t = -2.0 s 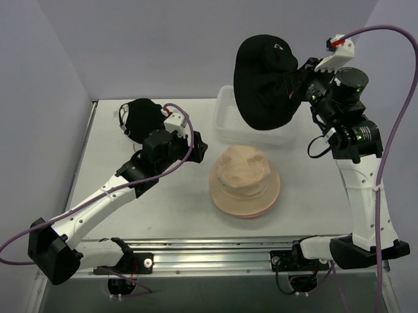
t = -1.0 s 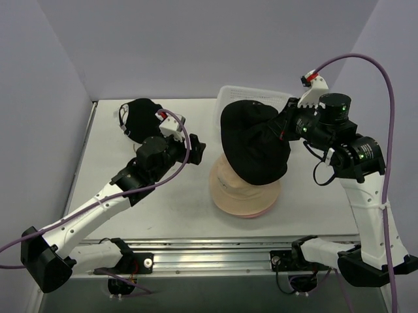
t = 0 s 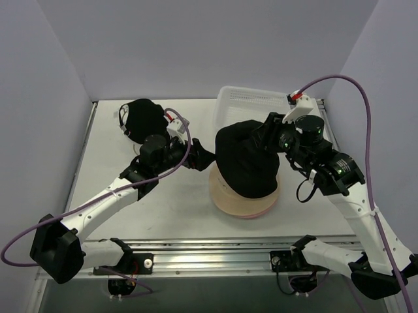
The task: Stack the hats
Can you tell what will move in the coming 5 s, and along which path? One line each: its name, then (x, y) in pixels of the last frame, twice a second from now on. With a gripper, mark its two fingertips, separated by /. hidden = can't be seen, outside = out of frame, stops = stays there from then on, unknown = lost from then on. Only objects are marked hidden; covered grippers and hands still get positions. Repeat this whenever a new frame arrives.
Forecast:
black bucket hat: (247, 158) (248, 160) (248, 160) (247, 162) (243, 168) (242, 172) (242, 173) (242, 175) (237, 177) (228, 175) (224, 173)
beige bucket hat: (245, 181) (245, 181) (244, 181) (244, 181) (244, 181) (246, 181) (246, 181) (246, 180) (239, 180) (230, 179) (226, 177)
pink hat: (245, 185) (245, 185) (245, 185) (244, 185) (245, 185) (246, 185) (246, 185) (246, 184) (240, 184) (231, 182) (227, 180)
robot's left gripper: (201, 149)/(216, 155) (210, 149)/(222, 154) (218, 151)/(223, 152) (219, 150)/(219, 150) (215, 163)/(215, 163) (214, 171)/(214, 171) (214, 173)/(214, 173) (217, 178)/(217, 178) (206, 178)/(206, 178) (198, 179)/(198, 179) (193, 168)/(193, 168)
robot's right gripper: (252, 132)/(264, 132) (253, 139)/(264, 139) (254, 139)/(265, 139) (253, 143)/(264, 143) (251, 140)/(264, 140) (260, 120)/(277, 124) (284, 138)/(295, 144) (275, 160)/(283, 166) (257, 162)/(263, 166) (254, 149)/(261, 153) (258, 161)/(263, 165)

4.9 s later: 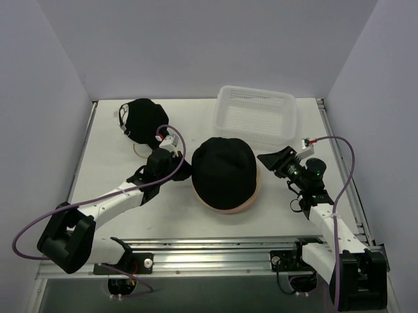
robot's left gripper: (194, 169)/(194, 169) (193, 167)/(193, 167) (193, 167)/(193, 167) (193, 167)/(193, 167) (193, 169)/(193, 169) (194, 169)/(194, 169) (194, 169)/(194, 169) (192, 170)/(192, 170) (197, 167)/(197, 167) (186, 153)/(193, 151) (183, 177)/(191, 176)
robot's right gripper: (259, 156)/(264, 159) (257, 162)/(261, 165) (247, 164)/(252, 166) (248, 162)/(254, 165) (250, 160)/(255, 162) (251, 162)/(253, 163) (254, 165)/(254, 165) (254, 171)/(255, 171) (254, 169)/(255, 170) (258, 174)/(259, 175) (251, 176)/(252, 177)

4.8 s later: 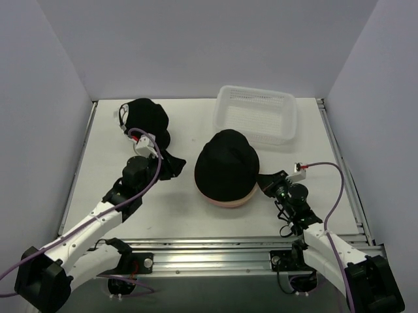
robot's left gripper: (176, 162)/(185, 160) (197, 183)/(206, 183) (196, 189)/(206, 188) (197, 189)/(206, 187) (201, 187)/(201, 187) (200, 187)/(200, 187) (189, 190)/(197, 188) (177, 168)/(188, 166) (184, 166)/(194, 164) (188, 168)/(199, 165) (159, 146)/(179, 146)
robot's right gripper: (255, 175)/(256, 176) (249, 177)/(250, 178) (248, 177)/(249, 178) (246, 178)/(247, 179) (244, 179)/(245, 180) (243, 180)/(245, 181) (249, 182)/(252, 185) (261, 176)/(266, 179) (257, 150)/(262, 154) (253, 162)/(257, 165) (262, 139)/(281, 144)

